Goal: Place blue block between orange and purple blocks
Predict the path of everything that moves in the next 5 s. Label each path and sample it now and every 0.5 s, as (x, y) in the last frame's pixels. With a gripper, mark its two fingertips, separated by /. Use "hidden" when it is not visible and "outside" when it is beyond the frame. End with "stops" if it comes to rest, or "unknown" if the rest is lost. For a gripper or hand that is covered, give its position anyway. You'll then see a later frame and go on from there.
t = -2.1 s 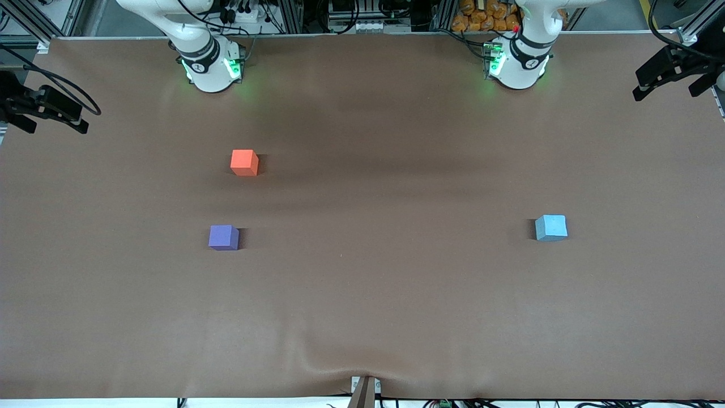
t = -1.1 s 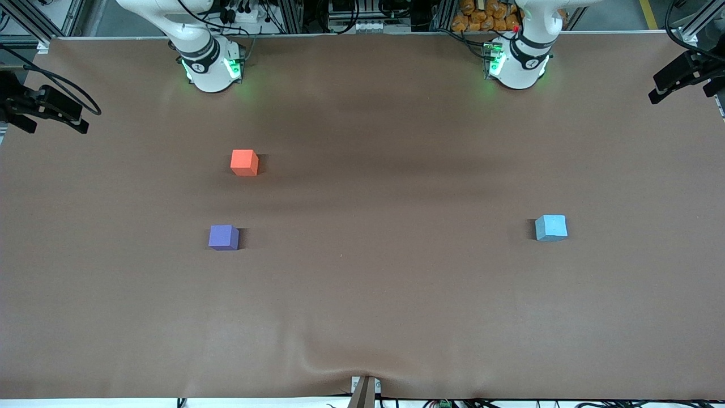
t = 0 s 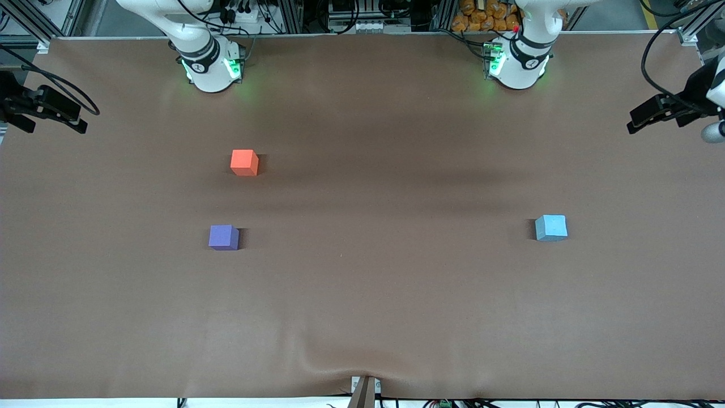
light blue block: (552, 228) (552, 228) (552, 228) (552, 228) (552, 228) (552, 228) (552, 228) (552, 228) (552, 228) (552, 229) (538, 233)
robot's left gripper: (631, 130)/(676, 123) (616, 142)/(658, 135) (606, 151)/(647, 145) (591, 161)/(629, 155) (578, 168)/(613, 163) (565, 192)/(598, 187) (554, 205)/(585, 200) (547, 216)/(576, 211) (540, 224)/(569, 219) (542, 225)/(561, 222) (537, 228)/(553, 226)

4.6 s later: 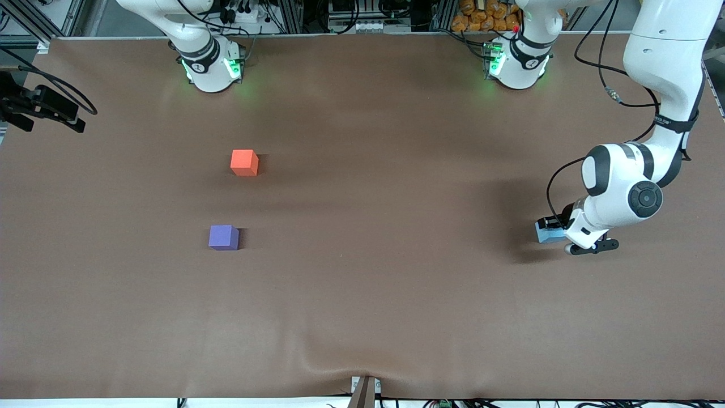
light blue block: (552, 230) (532, 235) (444, 220) (356, 206) (321, 201) stops
robot's left gripper: (542, 226)/(560, 223) (524, 229)/(540, 227) (449, 220)/(466, 215) (344, 199)/(360, 191) (310, 195)/(324, 186) (311, 192)/(325, 184) (310, 200)/(331, 189) (327, 209)/(357, 195) (428, 207)/(464, 188) (544, 198)/(585, 185) (600, 190)/(643, 179)
robot's right gripper: (34, 127)/(81, 128) (33, 127)/(81, 128) (34, 128)/(81, 129) (49, 140)/(94, 141) (73, 161)/(114, 162) (87, 171)/(126, 172) (94, 174)/(133, 175) (122, 181)/(159, 180) (223, 186)/(258, 184) (297, 202)/(328, 196) (299, 205)/(327, 195)

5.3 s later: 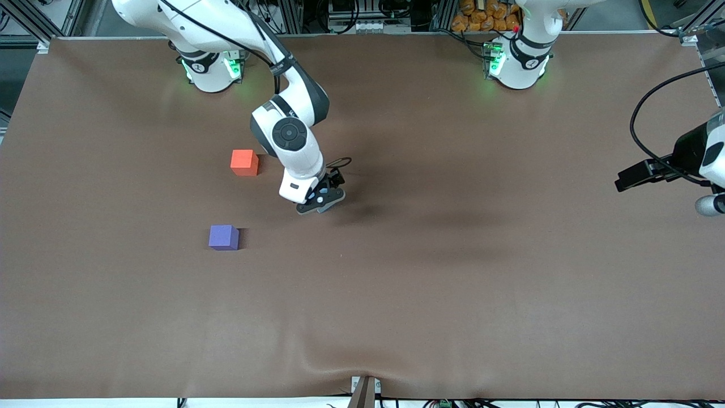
light blue block: (321, 197) (321, 197) hidden hidden hidden hidden hidden (223, 197) (232, 199) stops
robot's left gripper: (619, 187)/(663, 177) (631, 169)/(674, 160) (631, 162)/(675, 153) (635, 158)/(679, 148) (639, 153)/(683, 143) (628, 149)/(671, 141) (603, 137)/(649, 132) (601, 132)/(648, 128) (602, 122)/(651, 119) stops
robot's right gripper: (306, 201)/(334, 190) (305, 204)/(331, 189) (305, 203)/(330, 187) (311, 201)/(334, 185) (308, 207)/(323, 198) (225, 200)/(244, 198) (198, 193)/(216, 193) (218, 194)/(234, 195) (224, 198)/(239, 198) (225, 198)/(240, 198) (215, 196)/(243, 197)

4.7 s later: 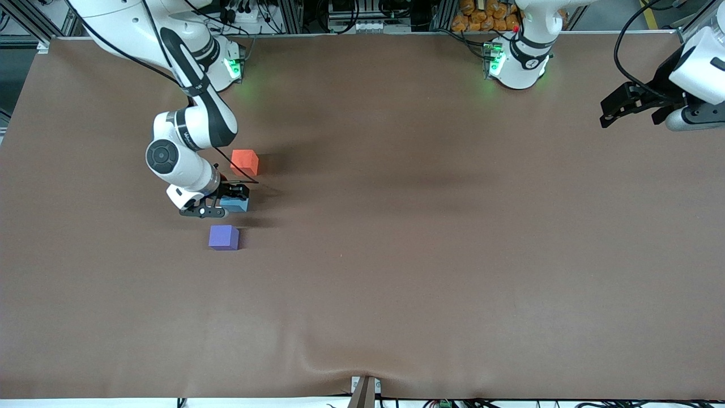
robot's right gripper: (222, 197)/(242, 197) (199, 200)/(230, 201) (96, 197)/(137, 198) (46, 173)/(91, 176) (30, 135)/(77, 138) (34, 133)/(81, 136) (34, 132)/(80, 138) (34, 132)/(80, 138) (27, 133)/(74, 141) stops

